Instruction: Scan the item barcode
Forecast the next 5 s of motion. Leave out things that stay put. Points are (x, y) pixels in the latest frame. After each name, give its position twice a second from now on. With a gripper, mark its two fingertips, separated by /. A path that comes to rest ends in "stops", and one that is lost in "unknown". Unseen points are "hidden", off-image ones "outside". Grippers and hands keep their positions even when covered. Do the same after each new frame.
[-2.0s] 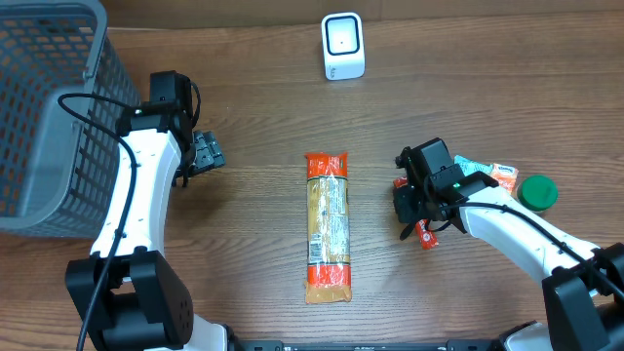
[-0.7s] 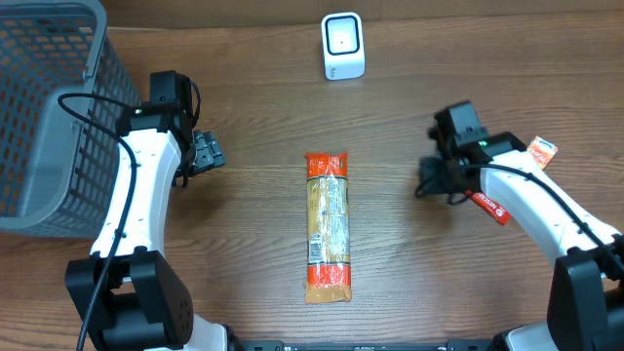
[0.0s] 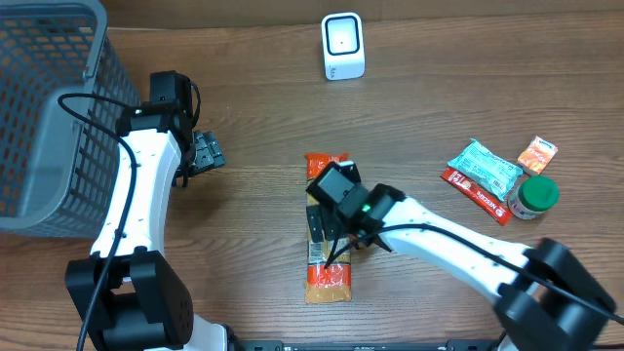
spaghetti pack with orange ends: (328, 227) (328, 227) (328, 227) (348, 220) (364, 214) stops
robot's right gripper: (316, 223)/(361, 213) (312, 228)/(356, 216) (289, 225)/(289, 225) (330, 262)/(330, 262) (361, 242)/(361, 242) (328, 204)/(368, 180) (321, 213)/(351, 178) (331, 227)/(357, 192) (336, 221)/(362, 187) (333, 210)/(361, 177) (342, 211)/(357, 196)

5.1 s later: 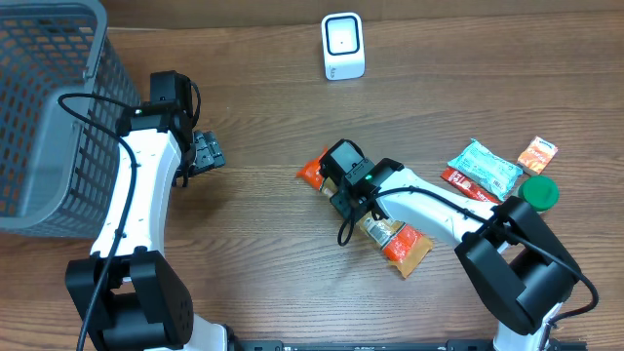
spaghetti pack with orange ends: (365, 212) (371, 208) (371, 208) (371, 209) (372, 209) (380, 191) (384, 178) (383, 171) (389, 130) (380, 58) (347, 26)
robot's right gripper: (343, 207)/(359, 193) (345, 198)/(380, 172) (345, 198)/(379, 176) (351, 202)/(371, 190) (358, 195)/(362, 192) (364, 164)/(369, 161) (384, 177)/(390, 173) (382, 172)/(388, 168) (380, 139)/(387, 136) (380, 24)/(387, 20) (320, 17)/(323, 12)

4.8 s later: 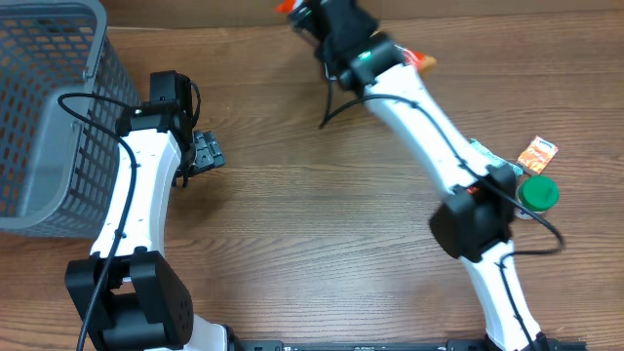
spaghetti pack with orange ends: (353, 34) (339, 14) (322, 11) (313, 13) (311, 12) (374, 56) (428, 119) (431, 163) (430, 174) stops
robot's right gripper: (340, 28)/(344, 23) (320, 0)/outside (306, 2)/outside (298, 29)/(299, 24) (299, 10)/(301, 6) (352, 20)/(356, 15) (422, 105)/(428, 103) (418, 156)/(423, 156) (408, 156)/(446, 153) (425, 115)/(477, 111) (424, 116)/(475, 112)

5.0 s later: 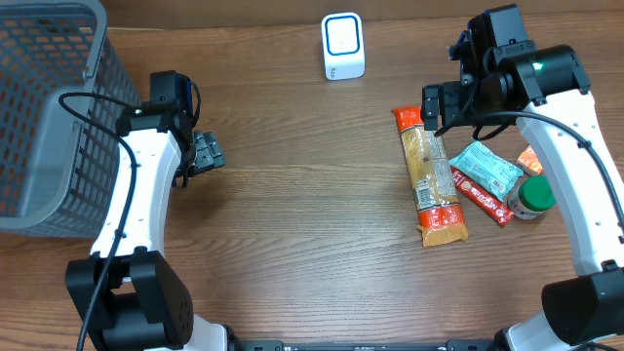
robot's right gripper: (424, 116)/(475, 112) (424, 116)/(475, 112) (424, 116)/(475, 112) (424, 116)/(475, 112) (424, 116)/(475, 112) (424, 115)/(476, 111) (492, 114)/(562, 106) (539, 169)/(618, 150) (495, 189)/(560, 170) (467, 196)/(522, 182) (453, 205)/(502, 195)

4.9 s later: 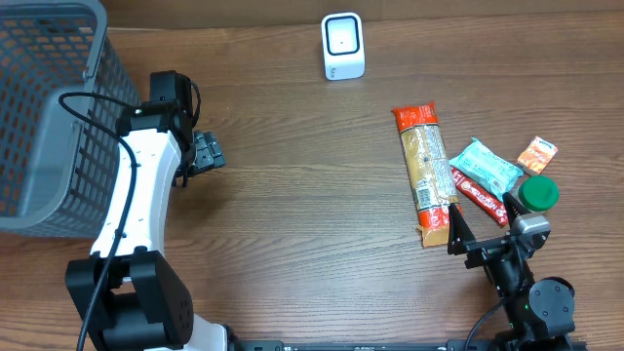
robot's left gripper: (159, 179)/(206, 163) (159, 179)/(206, 163) (159, 179)/(206, 163) (150, 174)/(199, 155) (84, 194)/(145, 158) (77, 220)/(139, 181) (82, 183)/(143, 165) (137, 197)/(186, 190) (164, 200)/(208, 189) (177, 208)/(225, 198) (185, 209)/(236, 204)

